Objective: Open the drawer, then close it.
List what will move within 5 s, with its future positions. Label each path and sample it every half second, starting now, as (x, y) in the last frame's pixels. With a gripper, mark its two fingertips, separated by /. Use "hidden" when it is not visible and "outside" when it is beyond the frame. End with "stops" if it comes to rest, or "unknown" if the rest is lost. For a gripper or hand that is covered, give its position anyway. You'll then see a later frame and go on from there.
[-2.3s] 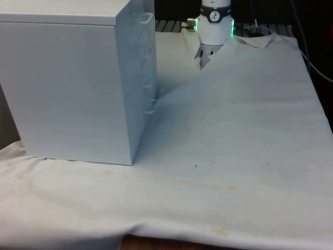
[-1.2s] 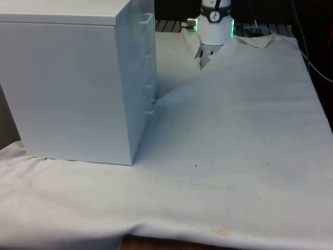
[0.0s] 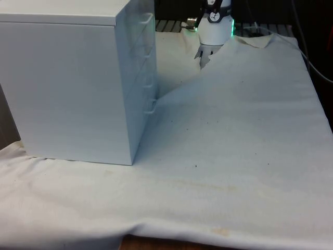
white metal drawer: (88, 24) (88, 24) (88, 24) (88, 24) (96, 25) (105, 26) (120, 27) (134, 28) (149, 29) (161, 30) (173, 32)
black robot gripper: (158, 5)/(196, 27) (148, 11)/(185, 32) (145, 14)/(182, 36) (146, 20)/(170, 35) (155, 25)/(159, 31) (163, 26)/(168, 31) (177, 25)/(183, 31) (191, 26)/(196, 32) (205, 28)/(210, 33) (215, 30)/(220, 36) (226, 32)/(231, 39)

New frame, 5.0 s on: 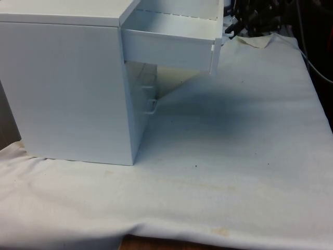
white metal drawer: (173, 32) (171, 36) (169, 40) (168, 43) (168, 43) (168, 43) (166, 41) (159, 35) (147, 30) (134, 27) (119, 26)
black robot gripper: (226, 32)/(231, 39) (228, 32)/(240, 47) (230, 32)/(249, 55) (232, 32)/(259, 63) (227, 39)/(243, 58) (221, 46)/(227, 54) (214, 42)/(215, 46) (206, 33)/(208, 37) (198, 24)/(200, 28) (186, 18)/(188, 23) (171, 16)/(174, 21)

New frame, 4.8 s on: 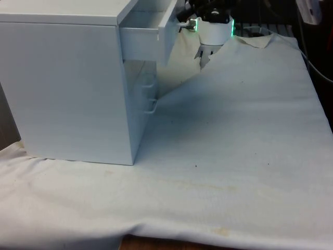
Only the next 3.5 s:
white metal drawer: (125, 26) (111, 25) (98, 24) (89, 24) stops
black robot gripper: (177, 17)/(180, 21) (164, 16)/(166, 20) (151, 15)/(153, 20) (142, 15)/(145, 19) (140, 12)/(143, 17) (149, 0)/(151, 4) outside outside

